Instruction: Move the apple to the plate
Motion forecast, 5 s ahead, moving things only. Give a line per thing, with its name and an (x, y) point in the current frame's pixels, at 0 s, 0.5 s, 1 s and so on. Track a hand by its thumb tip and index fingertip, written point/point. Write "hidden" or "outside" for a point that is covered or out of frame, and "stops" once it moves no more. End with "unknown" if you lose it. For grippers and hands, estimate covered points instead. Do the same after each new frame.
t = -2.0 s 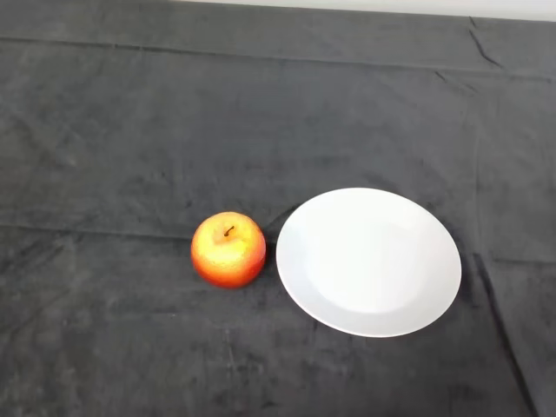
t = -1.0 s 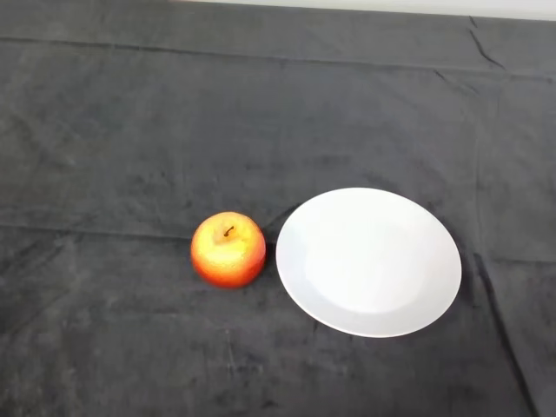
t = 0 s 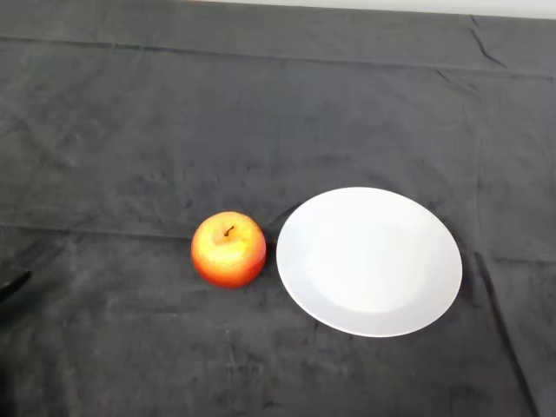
red and yellow apple: (228, 250) (228, 250) (228, 250) (228, 250) (228, 250) (237, 255) (247, 265) (239, 248) (257, 213) (340, 228) (365, 260)
black robot hand: (30, 273)/(0, 148) (97, 295)/(0, 148) (156, 299)/(25, 148) (199, 310)/(98, 149) (244, 315)/(171, 151) (268, 308)/(235, 206) (275, 307)/(272, 215) (258, 291)/(263, 197) (281, 253)/(282, 161) (354, 270)/(378, 180) (368, 305)/(412, 221)

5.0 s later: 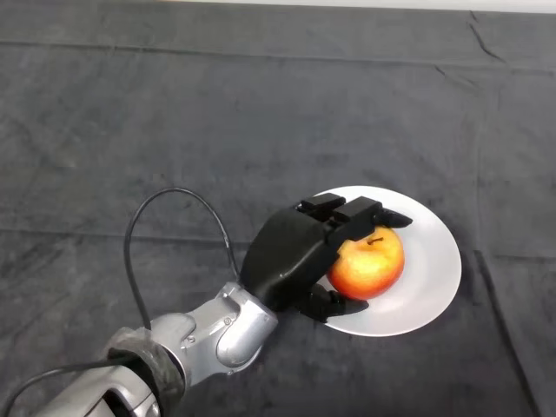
red and yellow apple: (365, 260) (392, 215) (377, 205) (354, 270) (381, 242) (363, 207) (331, 236) (341, 248) (346, 206) (351, 239) (362, 242)
black robot hand: (368, 305)/(412, 221) (371, 305)/(406, 171) (312, 294)/(344, 152) (174, 298)/(157, 136) (136, 288)/(76, 111) (90, 293)/(0, 117) outside outside outside outside outside

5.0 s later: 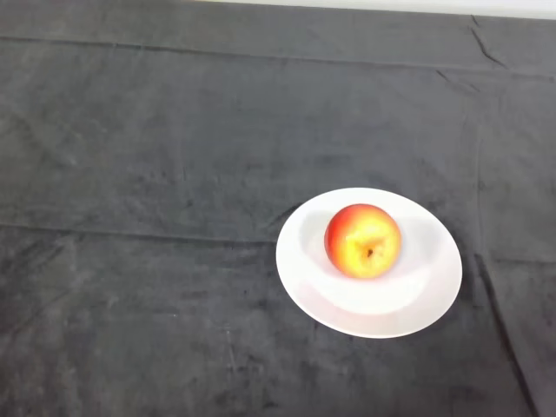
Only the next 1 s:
red and yellow apple: (362, 242) (372, 231) (374, 242)

